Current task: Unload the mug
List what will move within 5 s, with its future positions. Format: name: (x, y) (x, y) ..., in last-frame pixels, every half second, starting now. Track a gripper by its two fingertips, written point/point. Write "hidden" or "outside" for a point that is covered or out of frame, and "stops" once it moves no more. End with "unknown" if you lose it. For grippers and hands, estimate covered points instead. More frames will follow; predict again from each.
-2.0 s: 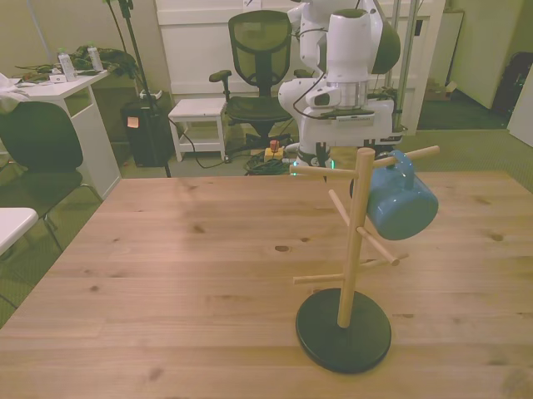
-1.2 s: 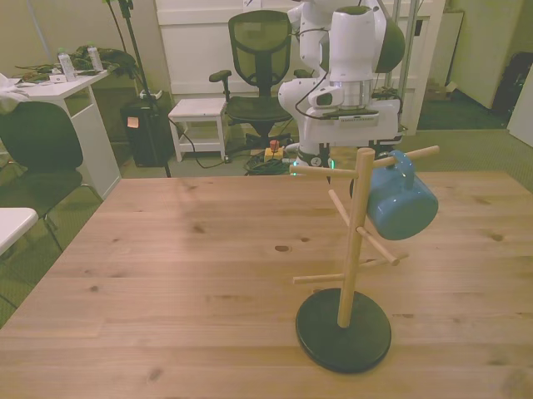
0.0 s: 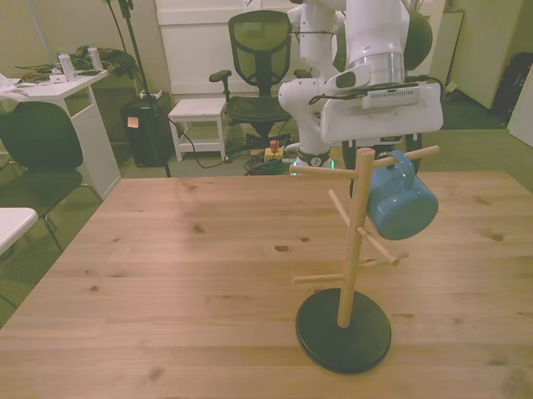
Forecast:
blue mug: (396, 198) (396, 198) (396, 198) (396, 198) (396, 198) (396, 198) (396, 198) (396, 198) (397, 199) (400, 197) (407, 190)
gripper: (362, 193)/(408, 188) (372, 184)/(422, 179) (370, 181)/(424, 179) (380, 182)/(435, 179) (382, 178)/(439, 174) (395, 191)/(453, 186) (392, 203)/(453, 197) (397, 209)/(458, 204) (412, 207)/(457, 203) (430, 205)/(443, 204) (440, 202)/(440, 202)

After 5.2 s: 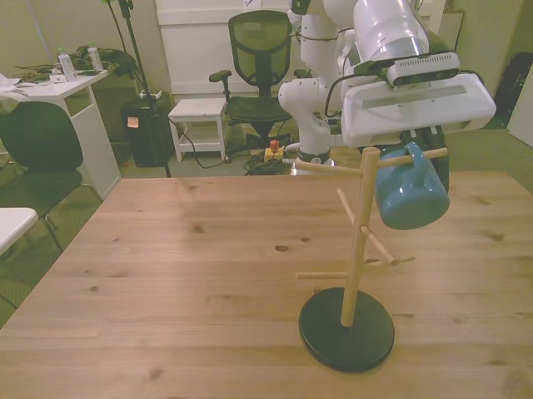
blue mug: (410, 187) (419, 183) (435, 183) (454, 183) (445, 182) (417, 182) (389, 181) (379, 204) (370, 226) (364, 244) (365, 251)
gripper: (442, 196)/(442, 196) (455, 186)/(455, 186) (468, 190)/(468, 190) (488, 186)/(488, 186) (484, 191)/(484, 191) (444, 175)/(444, 175) (411, 182)/(411, 182) (404, 217)/(404, 217) (388, 224)/(388, 224) (383, 251)/(383, 251) (383, 254)/(383, 254)

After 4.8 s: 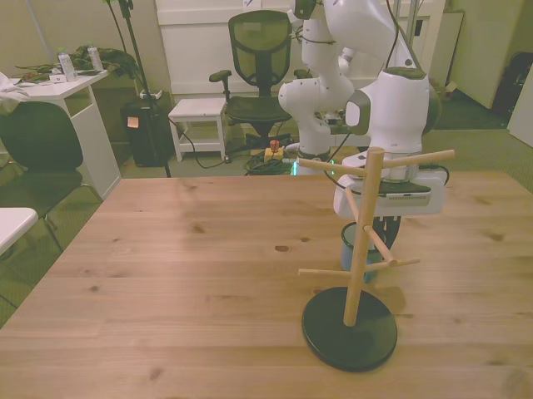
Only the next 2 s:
gripper: (383, 254)/(383, 254) (384, 254)/(384, 254) (381, 254)/(389, 254) (377, 251)/(401, 249) (377, 232)/(415, 228)

